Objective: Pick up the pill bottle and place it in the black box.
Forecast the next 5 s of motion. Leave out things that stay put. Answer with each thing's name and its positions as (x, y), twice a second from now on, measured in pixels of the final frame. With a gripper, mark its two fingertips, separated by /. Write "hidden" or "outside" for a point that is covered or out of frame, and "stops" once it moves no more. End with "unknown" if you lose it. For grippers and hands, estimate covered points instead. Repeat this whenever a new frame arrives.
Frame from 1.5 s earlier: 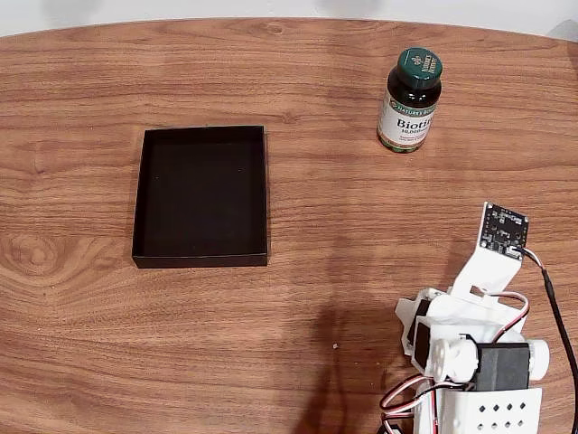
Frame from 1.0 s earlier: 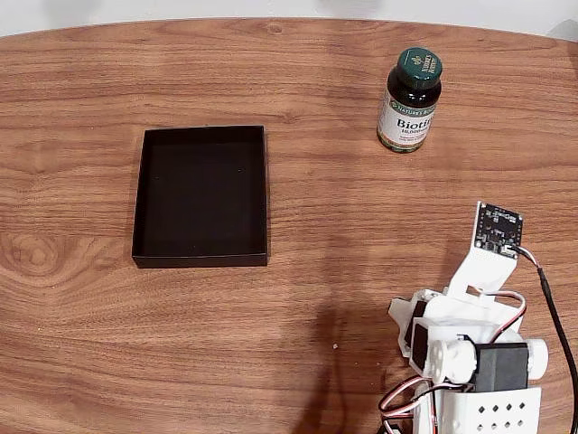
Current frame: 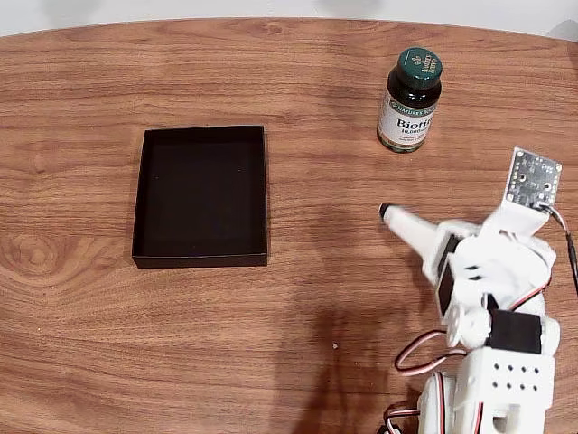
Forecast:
green-capped pill bottle: (409, 100) (409, 100) (409, 100) (409, 100) (409, 100) (409, 100) (409, 100) (406, 99) (402, 97) (400, 94) (394, 92)
gripper: (576, 44)/(477, 24) (575, 10)/outside (560, 16)/outside (540, 30)/(437, 10) (536, 24)/(440, 5) (515, 15)/(428, 1) (497, 9)/(437, 1) (487, 3)/outside outside outside outside

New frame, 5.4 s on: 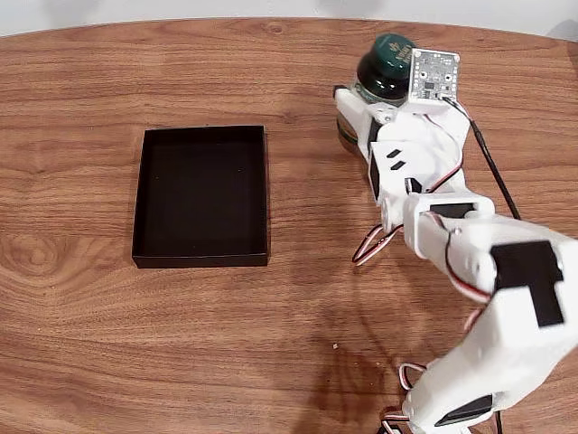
green-capped pill bottle: (377, 93) (326, 118) (269, 161) (243, 166) (216, 171) (203, 173) (198, 171) (196, 168) stops
gripper: outside (427, 8)/(352, 13) (379, 44)/(297, 64) (330, 56)/(251, 86) (284, 52)/(215, 82) (269, 57)/(205, 85) (257, 66)/(198, 92) (254, 67)/(192, 94) (266, 59)/(163, 104) (316, 26)/(195, 71) outside/(254, 25)

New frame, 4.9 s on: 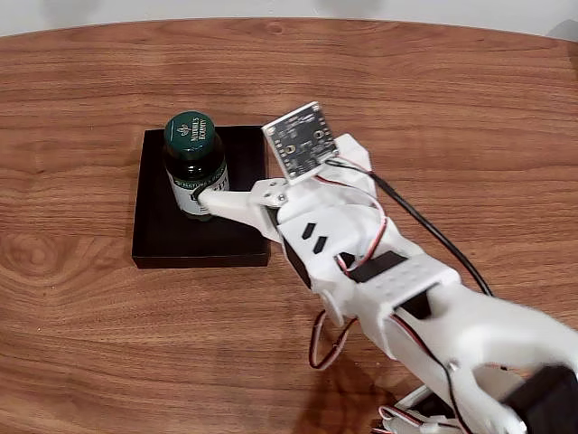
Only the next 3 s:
gripper: (339, 5)/(237, 38) outside (478, 19)/(412, 23) (503, 39)/(440, 39) (502, 58)/(450, 57) (495, 84)/(484, 84) (495, 88)/(495, 88)

